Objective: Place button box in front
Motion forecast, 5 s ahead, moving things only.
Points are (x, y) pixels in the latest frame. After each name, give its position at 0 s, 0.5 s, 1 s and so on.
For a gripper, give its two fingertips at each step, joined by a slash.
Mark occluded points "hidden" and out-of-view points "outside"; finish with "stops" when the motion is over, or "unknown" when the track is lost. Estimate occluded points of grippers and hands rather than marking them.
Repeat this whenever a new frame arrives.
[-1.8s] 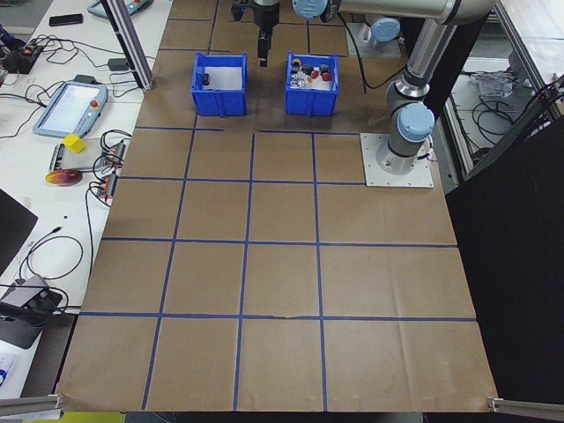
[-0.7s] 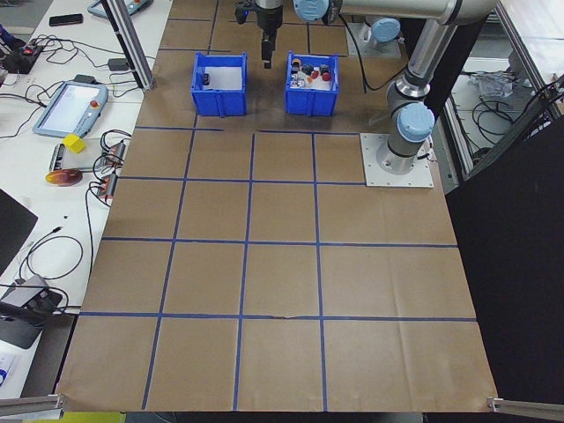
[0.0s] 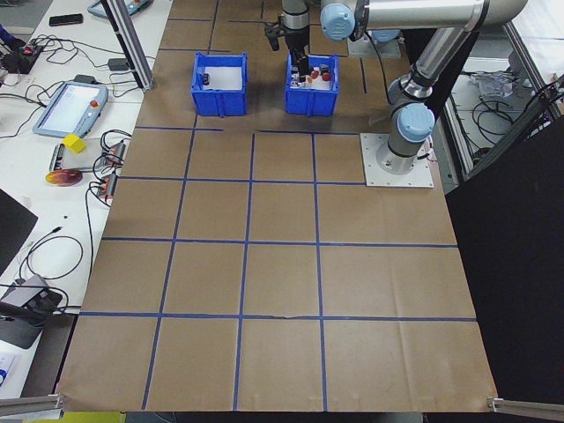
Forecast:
blue bin with buttons: (311, 85) (311, 85) (311, 85) (311, 85) (311, 85) (311, 85) (311, 85) (311, 85) (311, 85) (285, 79) (253, 72)
nearly empty blue bin: (219, 85) (219, 85) (219, 85) (219, 85) (219, 85) (219, 85) (219, 85) (218, 76) (213, 57) (216, 39) (220, 22)
right gripper: (305, 77)/(302, 72) (314, 71)/(311, 67) (321, 70)/(317, 67) (326, 72)/(322, 69) (332, 74)/(326, 71) (334, 76)/(328, 74) (335, 78)/(329, 76) (336, 79)/(330, 78) (335, 79)/(331, 78) (310, 72)/(306, 71) (278, 65)/(275, 63)
left gripper: outside (250, 9)/(254, 9) (248, 21)/(252, 21) (244, 40)/(249, 39) (240, 59)/(246, 58) (240, 66)/(246, 65) (240, 71)/(246, 70) (239, 65)/(244, 64) (236, 45)/(240, 45) outside outside

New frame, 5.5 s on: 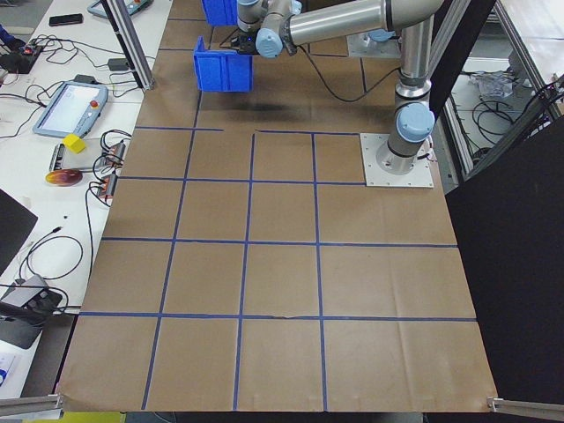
blue bin with buttons: (223, 66) (219, 64) (216, 63) (215, 70) (215, 74) (216, 75) stops
nearly empty blue bin: (225, 5) (234, 4) (242, 3) (244, 7) (246, 9) (252, 12) (263, 18) (274, 24) (283, 35) (291, 49) (297, 59)
right gripper: (248, 57)/(245, 56) (244, 61)/(240, 59) (240, 64)/(236, 62) (239, 73)/(235, 71) (240, 77)/(236, 75) (247, 76)/(242, 74) (261, 68)/(258, 65) (276, 60)/(273, 56) (282, 61)/(280, 57) (282, 68)/(281, 63) (282, 71)/(282, 65)
left gripper: outside outside outside outside outside outside outside (298, 20)/(301, 20) (303, 28)/(306, 28) (311, 40)/(314, 40) (316, 48)/(320, 48)

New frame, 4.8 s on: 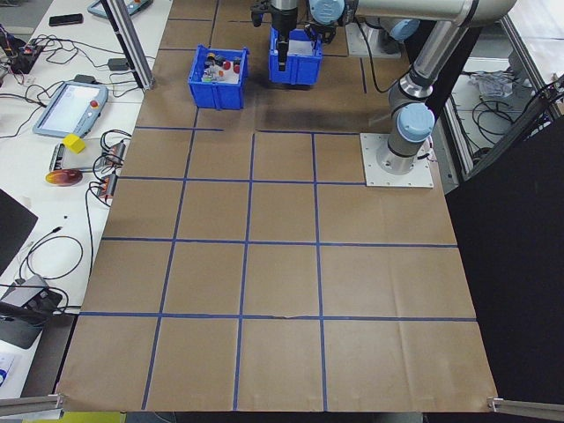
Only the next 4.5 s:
nearly empty blue bin: (296, 56) (298, 62) (300, 67) (302, 71) stops
left gripper: (316, 47)/(319, 47) (318, 50)/(322, 50) (320, 54)/(325, 54) (322, 56)/(327, 56) outside outside outside outside outside outside

